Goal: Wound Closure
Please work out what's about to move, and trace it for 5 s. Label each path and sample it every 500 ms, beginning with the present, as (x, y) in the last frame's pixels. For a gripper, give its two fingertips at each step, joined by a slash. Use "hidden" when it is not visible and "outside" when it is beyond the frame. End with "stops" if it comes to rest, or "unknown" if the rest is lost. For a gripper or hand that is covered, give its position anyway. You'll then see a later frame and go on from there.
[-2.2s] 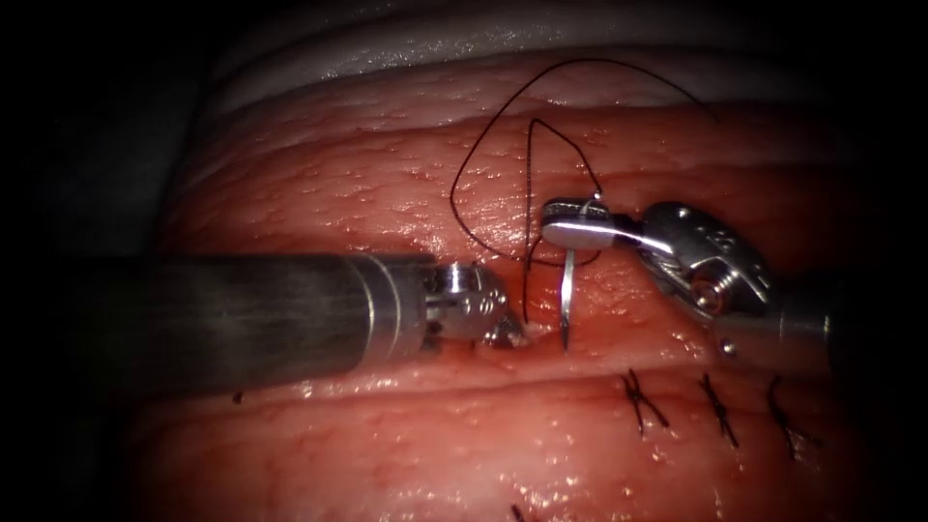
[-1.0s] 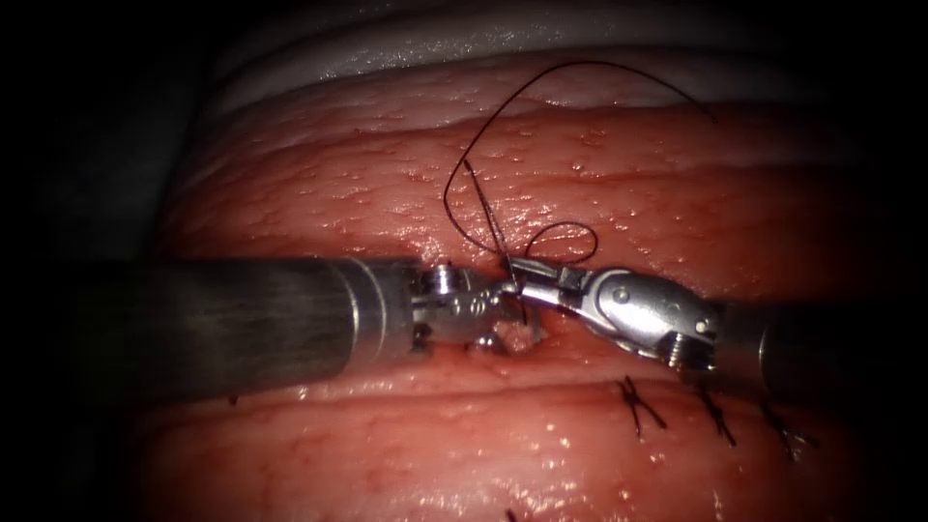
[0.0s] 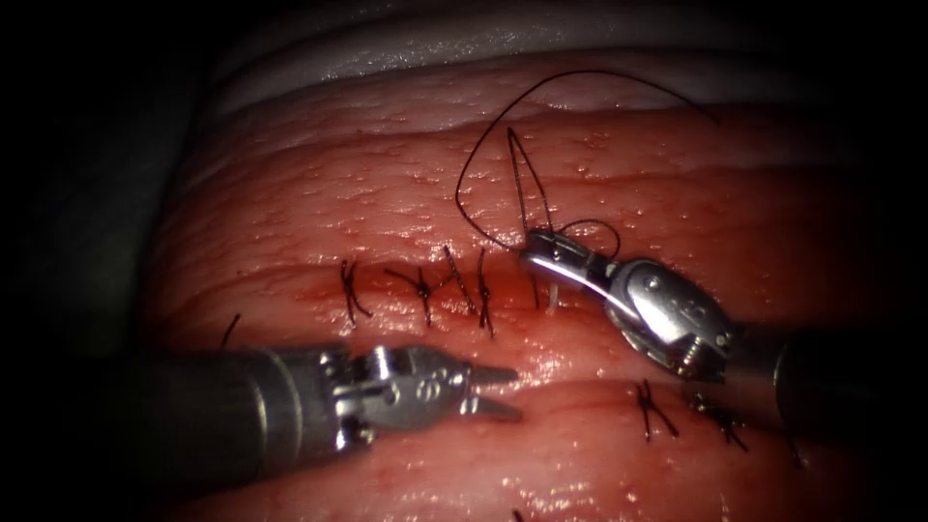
curved suture needle: (552, 287) (544, 277) (545, 286) (546, 295) (550, 315) (547, 335) (518, 342) (527, 364) (536, 362) (546, 323) (551, 295)
black suture thread: (539, 170) (539, 165) (541, 169) (543, 173) (546, 185) (547, 197) (539, 203) (539, 210) (540, 211) (541, 201) (541, 193)
left gripper: (519, 376)/(522, 416) (539, 396)/(542, 434) (538, 401)/(540, 432) (537, 406)/(537, 431) (531, 418)/(532, 435) (524, 426)/(526, 438) (515, 418)/(515, 434) (514, 416)/(514, 433) (523, 401)/(523, 426) (548, 367)/(546, 411) (569, 337)/(565, 392)
right gripper: (529, 235)/(522, 257) (518, 220)/(509, 241) (515, 230)/(509, 249) (512, 240)/(509, 256) (517, 263)/(514, 278) (516, 285)/(513, 299) (484, 291)/(481, 306) (487, 319)/(484, 332) (512, 320)/(510, 335) (570, 284)/(570, 301) (614, 261)/(615, 279)

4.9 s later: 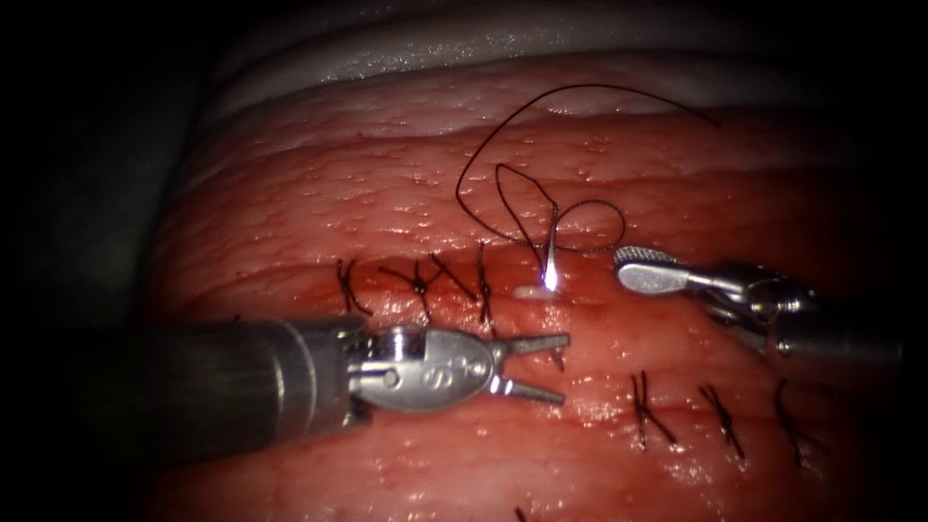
curved suture needle: (554, 293) (541, 305) (530, 320) (526, 346) (524, 331) (522, 287) (447, 32) (377, 87) (359, 143) (341, 199) (323, 255)
black suture thread: (542, 193) (537, 191) (533, 192) (538, 205) (541, 205) (544, 196) (528, 170) (508, 177) (502, 198) (496, 219) (490, 241)
left gripper: (568, 339)/(564, 399) (570, 327)/(570, 367) (567, 319)/(572, 341) (548, 326)/(554, 342) (529, 331)/(530, 352) (509, 334)/(502, 368) (447, 93)/(447, 129) (370, 158)/(370, 193) (352, 217)/(352, 251) (334, 276)/(334, 309) (316, 335)/(316, 367)
right gripper: (616, 255)/(618, 274) (607, 283)/(606, 298) (599, 307)/(596, 318) (599, 312)/(595, 323) (599, 314)/(595, 324) (600, 313)/(596, 323) (600, 313)/(596, 323) (619, 249)/(592, 306) (587, 298)/(567, 340) (555, 346)/(542, 374) (523, 394)/(518, 407)

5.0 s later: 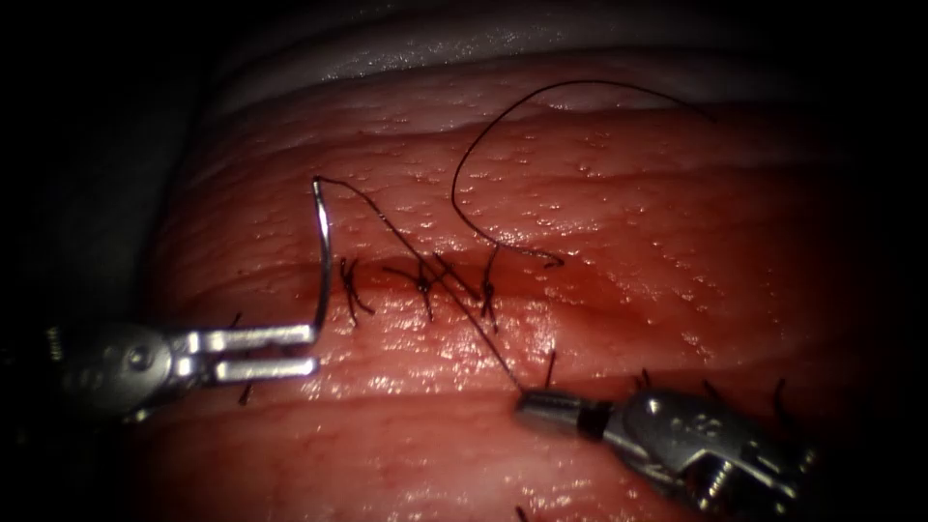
curved suture needle: (323, 255) (261, 260) (202, 231) (195, 221) (197, 220) (199, 220) (129, 164) (145, 148) (161, 142) (176, 140) (185, 141)
black suture thread: (490, 241) (413, 316) (369, 271) (365, 254) (388, 275) (416, 302) (386, 280) (386, 271) (385, 292) (383, 316) (375, 341)
left gripper: (316, 335)/(316, 367) (246, 337)/(246, 369) (189, 298)/(190, 328) (183, 287)/(184, 316) (185, 286)/(187, 314) (187, 284)/(188, 312) (116, 207)/(116, 229) (136, 186)/(138, 209) (155, 182)/(158, 205) (171, 180)/(174, 203) (180, 182)/(183, 204)
right gripper: (523, 394)/(518, 407) (423, 484)/(419, 497) (504, 381)/(488, 454) (530, 315)/(515, 360) (493, 377)/(482, 404) (445, 467)/(439, 483) (508, 380)/(492, 474) (542, 289)/(523, 371) (521, 369)/(511, 410) (487, 446)/(482, 462) (455, 489)/(451, 505)

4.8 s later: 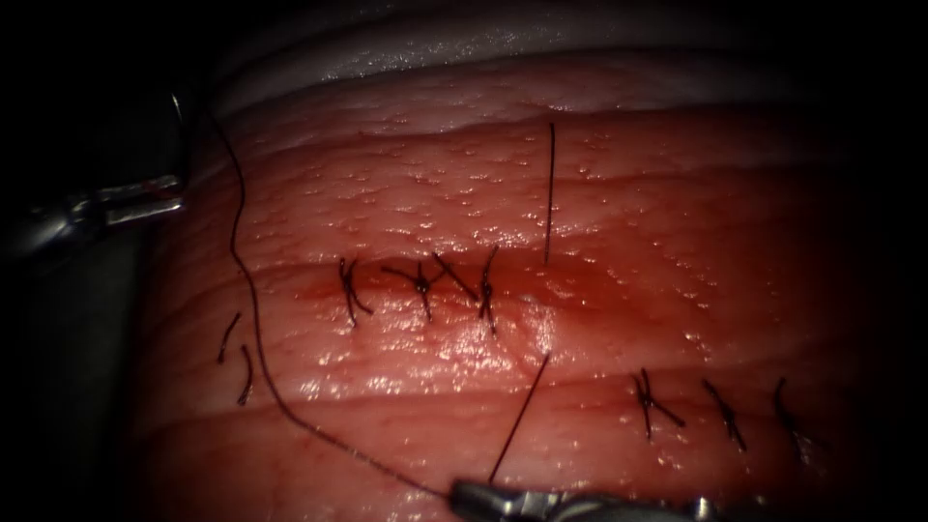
curved suture needle: (184, 141) (187, 141) (191, 143) (199, 144) (209, 143) (218, 140) (227, 137) (271, 129) (320, 118) (342, 152) (353, 178)
black suture thread: (380, 332) (368, 354) (370, 355) (371, 354) (373, 349) (376, 342) (379, 336) (389, 323) (399, 301) (402, 269) (402, 255)
left gripper: (178, 181)/(181, 203) (183, 183)/(186, 206) (188, 183)/(192, 206) (198, 185)/(201, 209) (209, 186)/(212, 210) (219, 183)/(222, 207) (229, 181)/(232, 204) (281, 170)/(285, 191) (341, 152)/(345, 171) (324, 108)/(337, 165) (287, 106)/(297, 189)
right gripper: (455, 489)/(451, 505) outside (550, 388)/(533, 452) (617, 233)/(591, 296) (597, 177)/(576, 214) (578, 172)/(564, 198) (559, 167)/(553, 182) (558, 155)/(554, 166) (564, 146)/(560, 158) (562, 160)/(558, 173) (579, 141)/(566, 168)

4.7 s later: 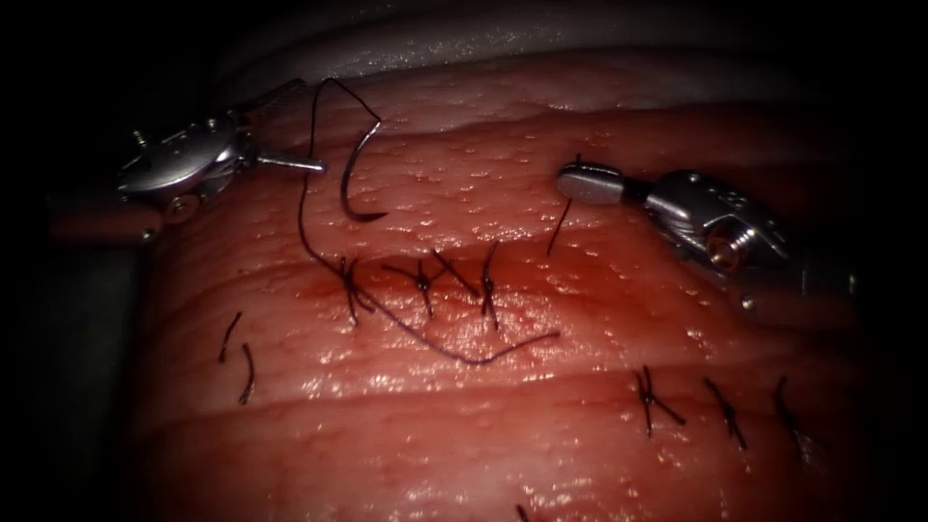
curved suture needle: (352, 177) (353, 179) (354, 180) (354, 180) (355, 199) (357, 215) (357, 215) (360, 244) (377, 248) (394, 251) (408, 253)
black suture thread: (402, 257) (402, 254) (402, 252) (402, 252) (406, 265) (423, 273) (438, 261) (493, 229) (502, 234) (511, 238) (521, 247)
left gripper: (304, 83)/(323, 167) (276, 122)/(280, 205) (262, 153)/(255, 229) (313, 152)/(307, 202) (323, 164)/(321, 193) (360, 167)/(361, 181) (393, 160)/(394, 174) (426, 242)/(428, 255) (477, 194)/(478, 208) (528, 146)/(528, 160) (510, 168)/(510, 182)
right gripper: (561, 170)/(557, 181) (590, 122)/(572, 159) (622, 93)/(594, 152) (667, 138)/(639, 206) (592, 198)/(577, 237) (476, 235)/(471, 252) (318, 233)/(313, 254) (383, 91)/(345, 193) (425, 136)/(402, 235) (467, 181)/(458, 277) (499, 219)/(495, 317)

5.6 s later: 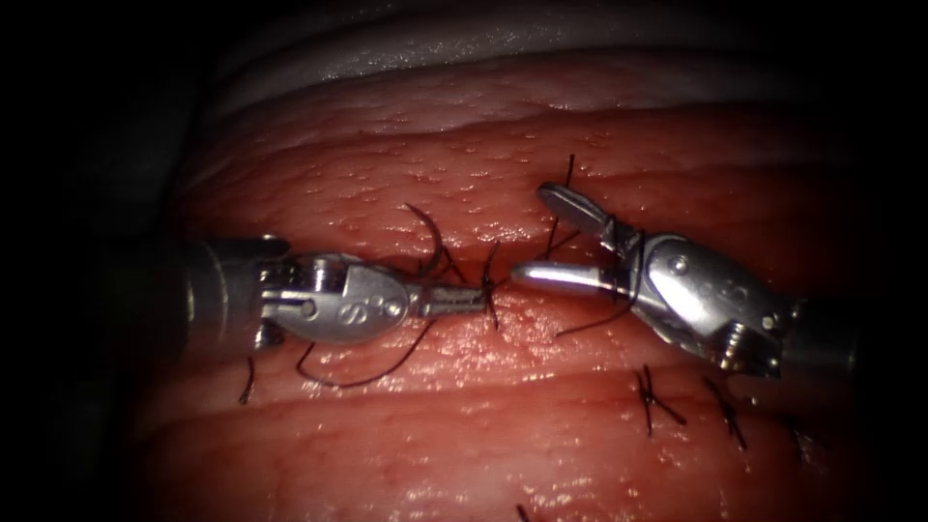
curved suture needle: (418, 261) (428, 263) (426, 248) (417, 220) (417, 193) (460, 165) (475, 144) (474, 137) (473, 141) (471, 149) (470, 155)
black suture thread: (486, 297) (474, 298) (482, 280) (502, 248) (520, 215) (531, 175) (534, 166) (535, 174) (540, 175) (546, 173) (551, 171)
left gripper: (487, 294)/(487, 306) (504, 289)/(503, 302) (504, 246)/(502, 259) (492, 178)/(491, 190) (483, 123)/(481, 135) outside outside outside outside outside (436, 19)/(434, 29)
right gripper: (541, 190)/(512, 273) (572, 153)/(525, 209) (572, 169)/(529, 206) (551, 221)/(527, 243) (535, 269)/(526, 279) (539, 299)/(530, 310) (542, 327)/(532, 338) (527, 350)/(517, 363) (531, 354)/(513, 388) (555, 347)/(523, 412) (574, 341)/(531, 432)

